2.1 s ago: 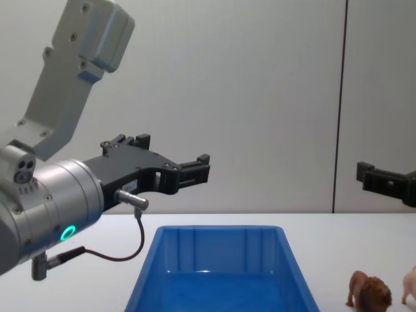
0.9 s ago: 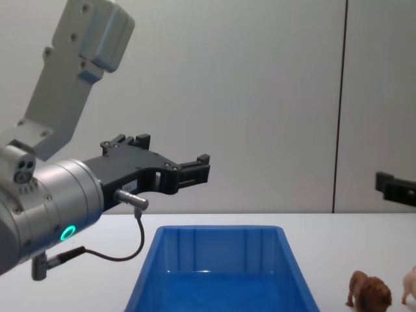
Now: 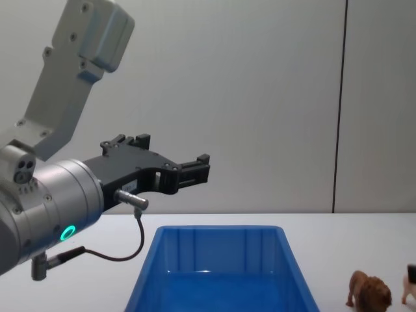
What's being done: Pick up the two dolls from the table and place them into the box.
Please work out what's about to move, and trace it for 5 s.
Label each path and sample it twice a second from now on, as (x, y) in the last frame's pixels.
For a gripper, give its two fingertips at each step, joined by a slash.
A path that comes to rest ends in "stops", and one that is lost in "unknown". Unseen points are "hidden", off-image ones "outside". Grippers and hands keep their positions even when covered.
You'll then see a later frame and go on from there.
pink toy pig: (412, 287) (412, 287) (411, 283) (401, 259) (364, 215) (303, 213) (253, 266) (222, 298) stops
right gripper: (411, 273)/(415, 267) (409, 297)/(415, 289) (411, 306)/(415, 298) (406, 277)/(415, 269) (365, 229)/(390, 220) (311, 210)/(340, 199) (274, 222)/(311, 206) (275, 227)/(318, 210) (321, 248)/(367, 231) (361, 283)/(408, 265) (361, 311)/(402, 300)

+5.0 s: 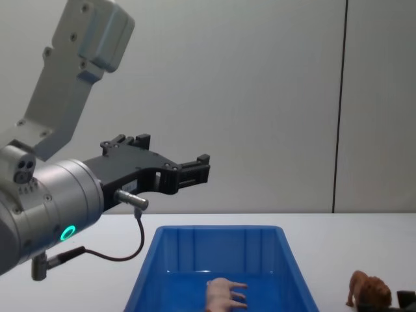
brown toy lion: (369, 293) (364, 287) (343, 249) (295, 244) (254, 295) (240, 306) (237, 309) stops
left gripper: (144, 142)/(205, 164) (144, 142)/(205, 164) (144, 142)/(205, 164) (144, 142)/(205, 164) (144, 142)/(205, 164) (144, 142)/(205, 164) (139, 144)/(200, 166) (103, 169)/(167, 186) (37, 240)/(107, 249) (10, 288)/(80, 296) outside
right gripper: (361, 311)/(402, 300) (359, 296)/(387, 285) (338, 256)/(367, 245) (291, 216)/(321, 205) (264, 212)/(296, 202) (284, 219)/(324, 205) (329, 211)/(370, 198) (351, 205)/(391, 193) (357, 203)/(397, 192) stops

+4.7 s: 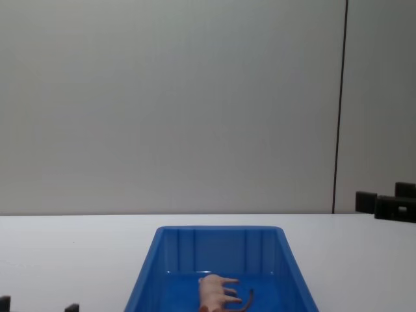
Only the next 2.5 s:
blue toy figure: hidden hidden hidden (80, 282) (128, 261) (165, 295)
left gripper: (5, 304)/(73, 311) outside outside (63, 281)/(102, 286) (124, 237)/(166, 244) (189, 213)/(243, 228)

